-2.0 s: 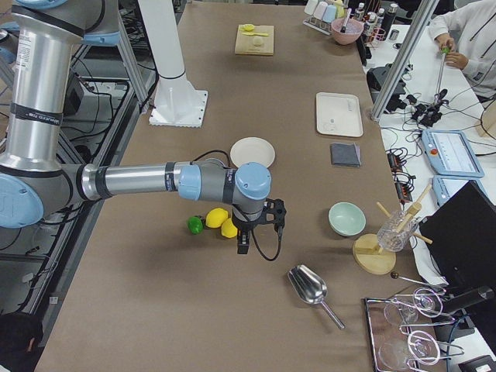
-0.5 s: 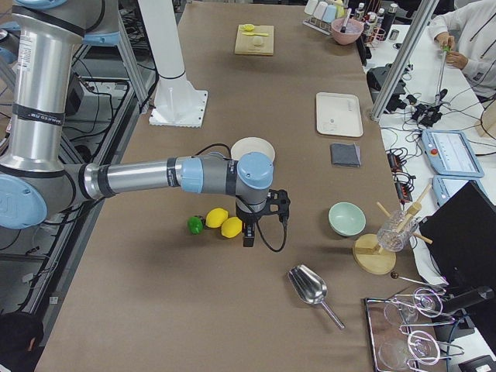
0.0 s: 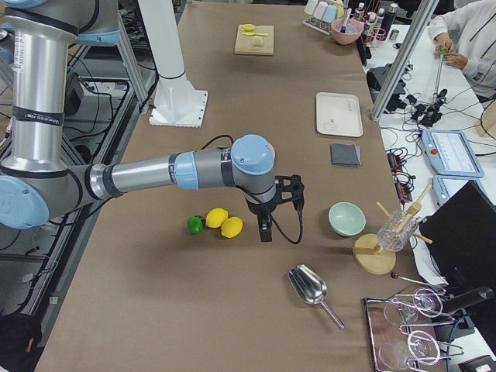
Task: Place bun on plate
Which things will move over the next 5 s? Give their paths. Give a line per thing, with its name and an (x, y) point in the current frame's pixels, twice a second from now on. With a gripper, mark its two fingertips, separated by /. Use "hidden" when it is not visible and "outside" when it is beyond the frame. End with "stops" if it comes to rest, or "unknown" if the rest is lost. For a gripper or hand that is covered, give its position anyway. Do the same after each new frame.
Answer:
round cream plate: (253, 153) (253, 153) (253, 153) (253, 153) (253, 153) (253, 153) (253, 153) (253, 154) (255, 143) (260, 126) (264, 109)
left gripper: (267, 242)/(266, 238) (267, 227)/(266, 223) (267, 213)/(267, 209) (262, 205)/(260, 201) (255, 198)/(252, 195) (252, 190)/(248, 187) (251, 181)/(246, 178) (247, 176)/(243, 174) (247, 163)/(244, 161) (250, 143)/(247, 141) (253, 125)/(250, 122)
right gripper: outside outside (277, 17)/(277, 15) (273, 23)/(274, 21) (268, 31)/(269, 28) stops

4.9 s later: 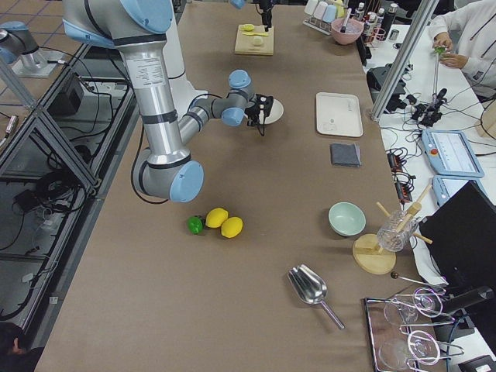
small pale bun: (257, 41) (257, 41) (257, 41) (257, 41) (257, 41) (257, 41) (257, 41) (259, 42) (260, 48) (262, 63) (264, 79)
left gripper: (253, 126)/(250, 124) (254, 116)/(251, 114) (256, 117)/(253, 114) (259, 118)/(254, 115) (263, 121)/(259, 118) (266, 124)/(262, 121) (268, 128)/(264, 125) (277, 138)/(273, 135) (280, 160)/(276, 157) (265, 196)/(263, 193) (251, 232)/(251, 229)
right gripper: (266, 32)/(267, 29) (265, 32)/(267, 29) (264, 32)/(266, 30) (263, 32)/(265, 30) (260, 36)/(261, 33) (258, 40)/(259, 36) (257, 43)/(258, 39) (258, 45)/(259, 40) (260, 51)/(260, 46) (261, 66)/(262, 62) (262, 82)/(263, 77)

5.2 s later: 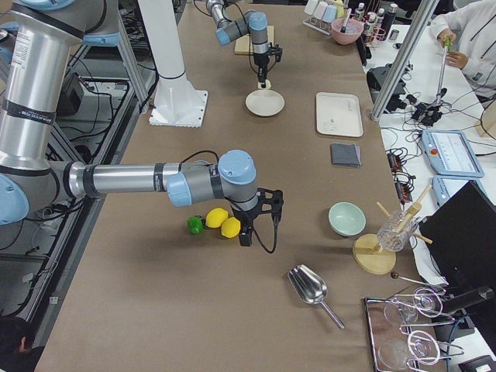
small pale bun: (264, 84) (261, 100) stops
left gripper: (246, 246)/(246, 243) (243, 249)/(243, 246) (241, 251)/(242, 247) (239, 253)/(240, 248) (236, 255)/(237, 251) (235, 257)/(237, 252) (236, 258)/(237, 253) (236, 259)/(238, 254) stops
right gripper: (263, 88)/(263, 83) (261, 103)/(262, 99) (263, 94)/(265, 90) (266, 83)/(267, 80) (284, 51)/(285, 48) outside outside outside outside outside outside

